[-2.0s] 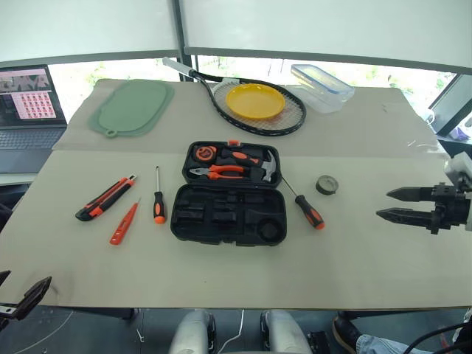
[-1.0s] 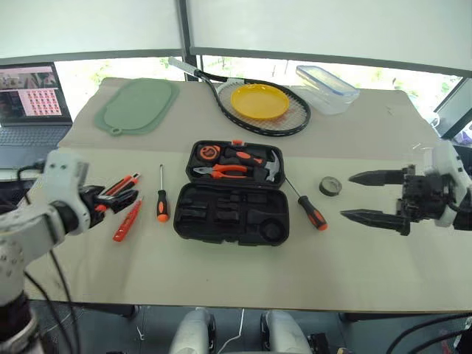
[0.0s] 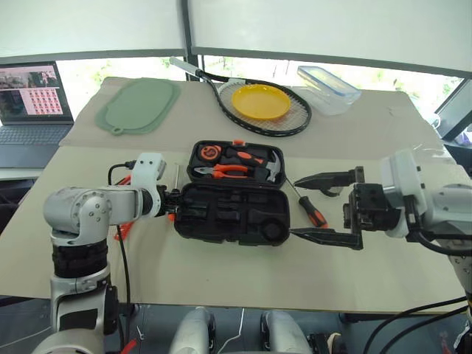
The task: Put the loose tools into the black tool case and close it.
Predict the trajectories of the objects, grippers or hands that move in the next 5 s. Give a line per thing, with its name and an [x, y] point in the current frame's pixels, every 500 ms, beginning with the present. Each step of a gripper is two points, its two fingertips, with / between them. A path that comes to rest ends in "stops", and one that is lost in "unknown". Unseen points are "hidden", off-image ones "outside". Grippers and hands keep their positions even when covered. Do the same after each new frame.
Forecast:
black tool case: [232, 193] [229, 195] [230, 195] [231, 194] [231, 194] [232, 194] [238, 195] [244, 196] [242, 196] [246, 195] [248, 195]
black and orange screwdriver: [174, 198] [170, 199] [170, 198] [172, 197] [170, 197] [170, 197] [176, 197] [181, 199] [149, 186] [223, 178] [236, 194]
left gripper: [182, 192]/[183, 204] [179, 193]/[178, 204] [178, 185]/[178, 191] [183, 185]/[183, 191] [183, 169]/[185, 175] [177, 177]/[179, 182] [181, 187]/[183, 193] [184, 195]/[187, 201] [152, 183]/[156, 188] [218, 175]/[214, 185] [227, 189]/[223, 196]
right gripper: [294, 184]/[289, 231] [292, 182]/[287, 228] [290, 181]/[284, 227] [282, 180]/[278, 227] [277, 195]/[270, 241] [276, 197]/[267, 241] [276, 193]/[266, 236] [278, 188]/[266, 229] [288, 182]/[273, 223] [303, 189]/[290, 227] [310, 190]/[296, 226]

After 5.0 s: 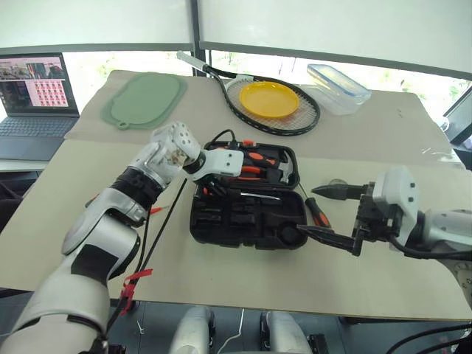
black tool case: [248, 195] [249, 193] [248, 189] [248, 189] [248, 189] [244, 189] [242, 189] [240, 189] stops
black and orange screwdriver: [236, 194] [239, 191] [235, 187] [235, 187] [235, 189] [230, 190] [229, 190] [227, 190] stops
black and orange screwdriver: [308, 206] [308, 206] [308, 206] [308, 206] [308, 206] [308, 206] [308, 206] [312, 210] [315, 213] [292, 207] [254, 200]
left gripper: [227, 189]/[223, 196] [231, 187]/[228, 195] [232, 181]/[229, 189] [237, 181]/[235, 185] [241, 187]/[239, 192] [225, 157]/[226, 180] [226, 180]/[231, 217] [222, 178]/[230, 214] [214, 188]/[220, 224] [203, 197]/[206, 233] [201, 190]/[207, 226]
right gripper: [310, 190]/[296, 226] [310, 189]/[295, 224] [310, 188]/[295, 224] [309, 187]/[294, 223] [310, 188]/[294, 223] [369, 214]/[342, 231] [353, 215]/[327, 228] [328, 217]/[308, 225] [333, 221]/[321, 230] [311, 206]/[306, 220] [272, 193]/[271, 207]

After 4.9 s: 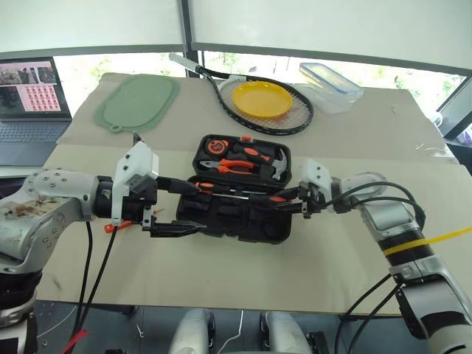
orange voltage tester pen: [133, 218] [133, 218] [133, 218] [133, 218] [133, 218] [133, 218] [133, 218] [133, 218] [135, 215] [148, 173] [212, 185]
left gripper: [201, 190]/[206, 226] [202, 188]/[209, 225] [204, 188]/[210, 224] [203, 187]/[210, 222] [183, 184]/[196, 216] [95, 211]/[112, 241] [95, 209]/[105, 238] [123, 208]/[126, 234] [129, 211]/[131, 221] [141, 170]/[142, 179] [204, 180]/[201, 190]
right gripper: [274, 195]/[274, 207] [262, 186]/[260, 206] [251, 181]/[249, 189] [245, 191]/[244, 197] [255, 172]/[252, 181] [279, 189]/[284, 226] [281, 199]/[285, 243] [277, 205]/[277, 249] [277, 207]/[277, 254] [294, 206]/[285, 243] [298, 203]/[285, 237]

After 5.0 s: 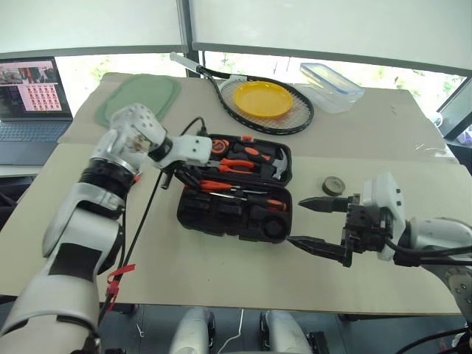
orange voltage tester pen: [212, 185] [213, 197] [214, 199] [214, 200] [216, 201] [217, 201] [215, 201] [213, 201] [206, 202] [214, 201] [209, 201]
left gripper: [204, 180]/[201, 190] [207, 190]/[204, 199] [209, 192]/[205, 201] [202, 184]/[199, 205] [210, 194]/[209, 199] [222, 194]/[221, 198] [220, 192]/[219, 197] [209, 187]/[207, 192] [122, 182]/[134, 195] [41, 209]/[72, 225] [88, 188]/[107, 206]
right gripper: [298, 203]/[285, 237] [296, 203]/[283, 237] [296, 199]/[281, 234] [295, 203]/[281, 235] [296, 204]/[282, 235] [298, 204]/[284, 236] [297, 204]/[283, 236] [293, 203]/[281, 236] [282, 190]/[271, 226] [273, 190]/[268, 226] [269, 198]/[265, 240]

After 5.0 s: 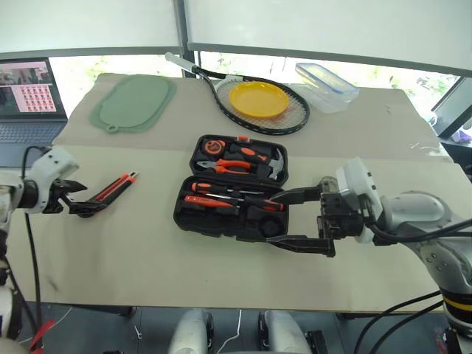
orange and black utility knife: [108, 195] [136, 183] [165, 171] [199, 196] [223, 217] stops
left gripper: [88, 188]/[107, 206] [119, 180]/[131, 197] [151, 172]/[156, 189] [184, 193]/[183, 209] [206, 208]/[204, 226] [205, 202]/[210, 229] [226, 208]/[224, 218] [237, 209]/[236, 215] [240, 210]/[238, 215] [228, 212]/[226, 217] [222, 202]/[222, 221]
right gripper: [269, 198]/[265, 240] [273, 198]/[267, 238] [277, 198]/[268, 236] [287, 204]/[276, 241] [295, 208]/[282, 244] [293, 206]/[279, 241] [292, 203]/[277, 238] [294, 199]/[280, 234] [295, 200]/[280, 235] [295, 202]/[281, 236] [320, 194]/[305, 223]

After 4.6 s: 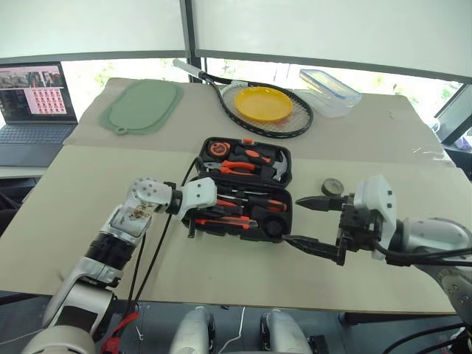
black tool case: [237, 189] [237, 189] [237, 189] [237, 189] [237, 189] [237, 189] [237, 189] [237, 189] [237, 189] [244, 204] [246, 230]
black and orange screwdriver: [224, 190] [224, 190] [224, 190] [224, 190] [224, 190] [224, 190] [224, 190] [224, 190] [224, 190] [229, 207] [229, 232]
black and orange screwdriver: [251, 201] [251, 201] [251, 201] [251, 201] [251, 201] [251, 201] [251, 201] [251, 201] [251, 201] [263, 215] [265, 242]
orange voltage tester pen: [212, 201] [211, 201] [210, 201] [210, 201] [210, 201] [210, 201] [210, 201] [210, 201] [210, 201] [220, 223] [219, 251]
orange and black utility knife: [221, 221] [220, 220] [219, 220] [219, 220] [219, 220] [219, 220] [219, 220] [219, 220] [219, 220] [232, 241] [232, 273]
black tape roll: [333, 187] [331, 186] [329, 185] [331, 185] [333, 193] [304, 203] [287, 216] [274, 226] [274, 226] [290, 239] [295, 270]
left gripper: [226, 212]/[223, 218] [220, 199]/[222, 222] [215, 186]/[220, 226] [213, 184]/[220, 226] [214, 181]/[220, 222] [208, 188]/[215, 228] [205, 189]/[212, 227] [181, 181]/[194, 210] [180, 199]/[178, 204] [186, 221]/[184, 226] [184, 247]/[182, 253]
right gripper: [295, 202]/[282, 237] [327, 191]/[311, 219] [358, 181]/[341, 202] [328, 184]/[314, 199] [327, 192]/[322, 196] [303, 197]/[296, 208] [288, 202]/[282, 220] [298, 188]/[291, 209] [304, 201]/[300, 204] [302, 211]/[302, 216] [310, 243]/[310, 250]

